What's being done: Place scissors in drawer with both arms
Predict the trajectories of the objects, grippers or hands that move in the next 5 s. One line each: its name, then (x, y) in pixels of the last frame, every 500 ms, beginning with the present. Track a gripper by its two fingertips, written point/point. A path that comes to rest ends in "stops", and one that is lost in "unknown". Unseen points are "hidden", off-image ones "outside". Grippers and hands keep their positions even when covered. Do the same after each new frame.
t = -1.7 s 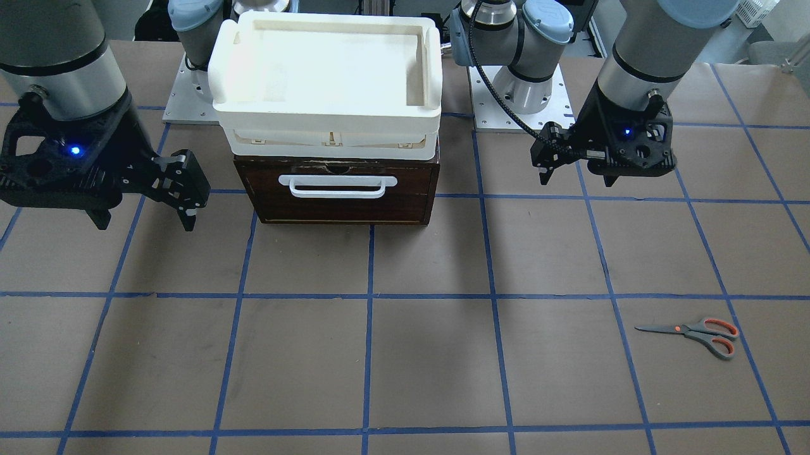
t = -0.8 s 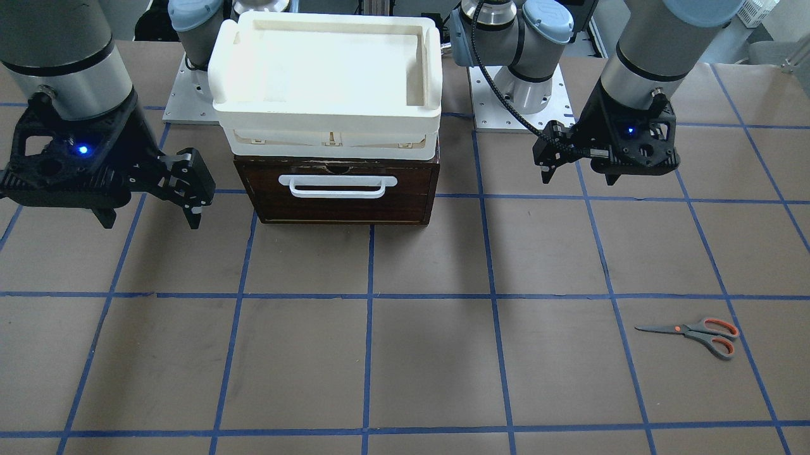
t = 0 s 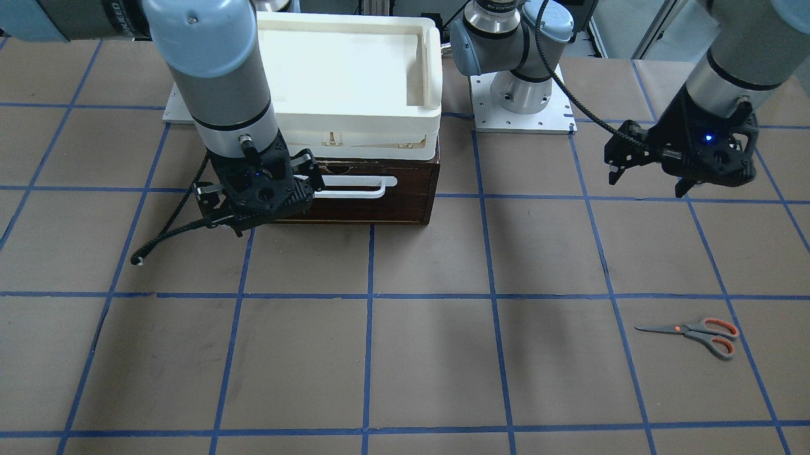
scissors with grey and orange handles: (700, 335) (700, 335) (700, 335) (700, 335) (700, 335) (700, 335) (700, 335) (700, 335) (700, 335) (698, 328) (694, 309)
robot's left gripper: (670, 194)/(610, 182) (733, 226)/(677, 196) (738, 270)/(697, 229) (721, 300)/(693, 256) (704, 323)/(686, 279) (694, 344)/(682, 300) (689, 351)/(679, 309) (686, 347)/(679, 316) (684, 340)/(681, 325) (677, 336)/(676, 321) (671, 306)/(670, 290)
robot's right gripper: (301, 210)/(239, 229) (314, 209)/(266, 242) (325, 223)/(286, 263) (325, 223)/(294, 267) (334, 208)/(311, 254) (337, 204)/(322, 252) (335, 206)/(330, 256) (336, 202)/(334, 251) (335, 194)/(332, 242) (340, 190)/(336, 238) (342, 185)/(339, 233)

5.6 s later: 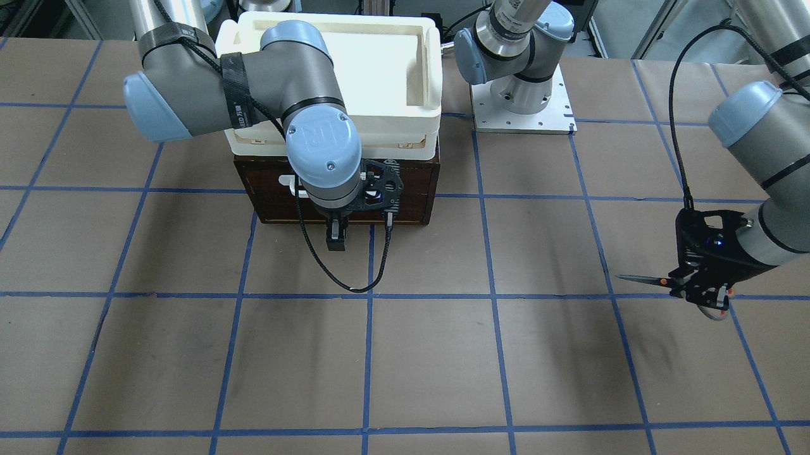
wooden drawer with white handle: (337, 188) (337, 188) (337, 188) (337, 190) (337, 192) (338, 195) (337, 200) (336, 206) (335, 212) (335, 218) (335, 223)
robot's right gripper: (341, 186)/(338, 234) (341, 188)/(338, 236) (341, 190)/(339, 238) (341, 198)/(339, 245) (342, 205)/(341, 253) (343, 223)/(343, 272) (344, 234)/(345, 283) (341, 250)/(341, 299) (339, 266)/(338, 317) (340, 277)/(340, 328) (338, 285)/(338, 337)

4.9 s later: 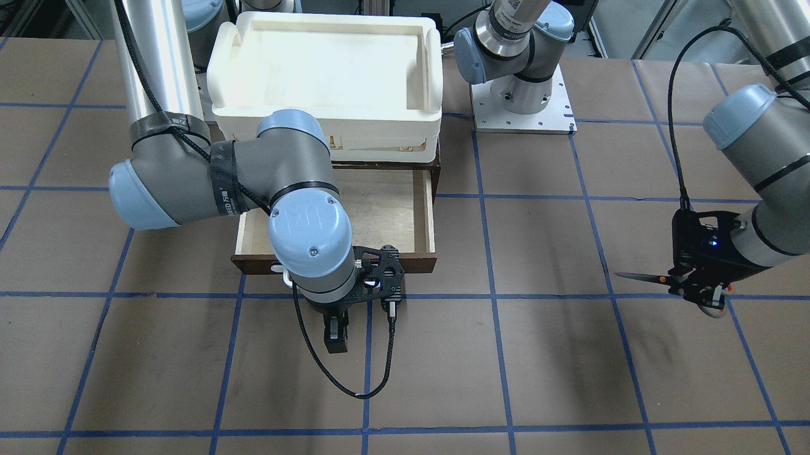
scissors with grey and orange handles: (686, 284) (686, 284) (685, 285) (685, 286) (684, 286) (679, 286) (664, 287) (601, 269) (532, 249) (466, 231) (407, 215)
robot's left gripper: (669, 291)/(669, 276) (668, 291)/(668, 276) (668, 291)/(667, 276) (668, 292)/(667, 276) (667, 292)/(667, 276) (665, 292)/(665, 277) (648, 291)/(648, 276) (597, 283)/(598, 267) (517, 260)/(519, 244) (443, 230)/(447, 215) (390, 217)/(395, 203)
robot's right gripper: (339, 283)/(339, 335) (338, 289)/(338, 342) (339, 291)/(339, 344) (341, 289)/(340, 342) (344, 273)/(335, 328) (321, 239)/(287, 292) (239, 177)/(174, 214) (203, 151)/(128, 164) (197, 126)/(122, 130) stops

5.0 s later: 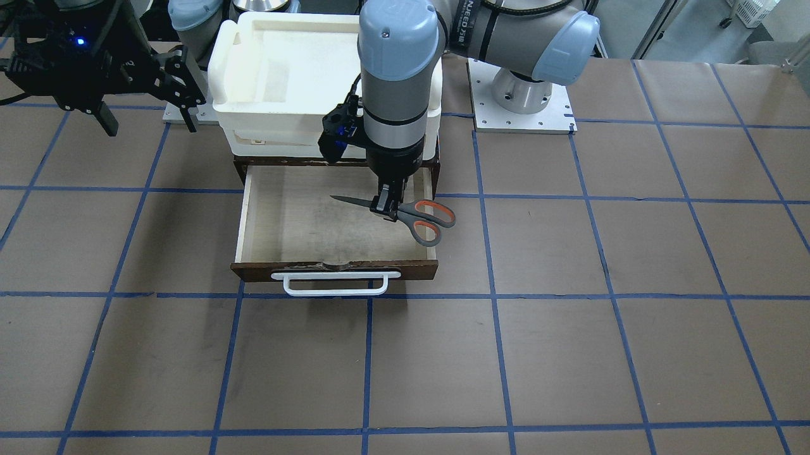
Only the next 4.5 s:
scissors with grey and orange handles: (406, 215) (393, 216) (380, 218) (370, 220) (371, 225) (372, 231) stops
robot's left gripper: (390, 217)/(395, 203) (356, 219)/(362, 206) (354, 221)/(359, 207) (354, 220)/(360, 205) (359, 219)/(363, 199) (392, 220)/(380, 200) (486, 230)/(440, 215) (564, 217)/(501, 212) (594, 197)/(533, 197) (602, 189)/(542, 190)
robot's right gripper: (192, 128)/(117, 129) (193, 128)/(118, 131) (195, 129)/(120, 132) (195, 130)/(120, 132) (195, 130)/(120, 133) (195, 131)/(120, 133) (195, 131)/(120, 134) (195, 131)/(119, 134) (197, 130)/(122, 133) (210, 128)/(136, 132)

